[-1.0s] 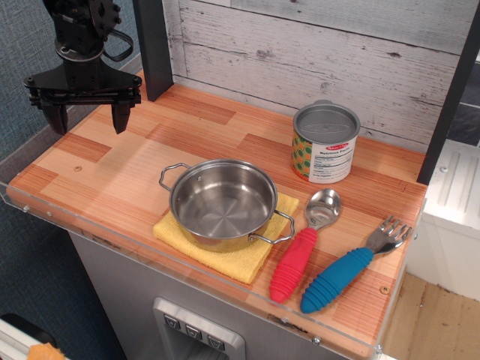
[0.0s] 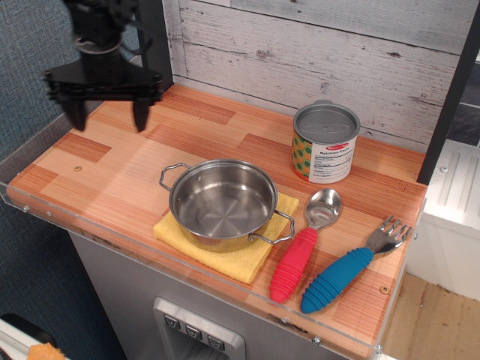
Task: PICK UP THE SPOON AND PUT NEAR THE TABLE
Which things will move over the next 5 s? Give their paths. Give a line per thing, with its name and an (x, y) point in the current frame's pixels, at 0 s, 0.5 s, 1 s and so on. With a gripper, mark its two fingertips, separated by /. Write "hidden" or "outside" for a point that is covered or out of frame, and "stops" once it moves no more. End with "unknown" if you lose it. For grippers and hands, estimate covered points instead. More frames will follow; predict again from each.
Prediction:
blue-handled fork: (353, 266) (353, 266) (353, 266) (353, 266) (353, 266) (353, 266) (353, 266) (350, 263) (344, 257) (319, 228) (244, 184)
black robot gripper: (80, 130)/(140, 131) (153, 139)/(213, 148) (233, 169)/(293, 193) (287, 208)/(344, 245) (325, 238)/(378, 283) (324, 245)/(374, 289) (325, 249)/(371, 291) (332, 249)/(369, 281) (341, 250)/(364, 267) (314, 218)/(338, 234) (240, 175)/(264, 184)

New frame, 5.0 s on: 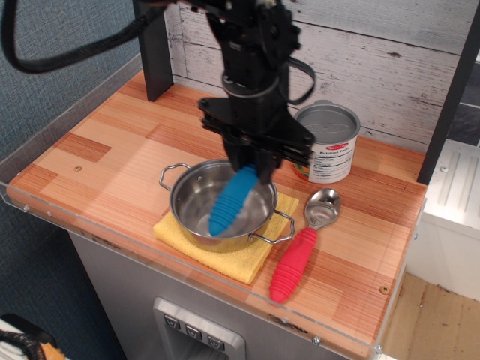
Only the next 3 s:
blue-handled fork: (244, 184) (187, 165) (140, 158) (127, 161) (134, 165) (139, 168) (141, 168)
black robot gripper: (240, 175)/(264, 184) (183, 157)/(206, 164) (137, 152)/(159, 157) (124, 155)/(144, 159) (131, 159)/(151, 164) (131, 160)/(158, 167) (123, 157)/(167, 171)

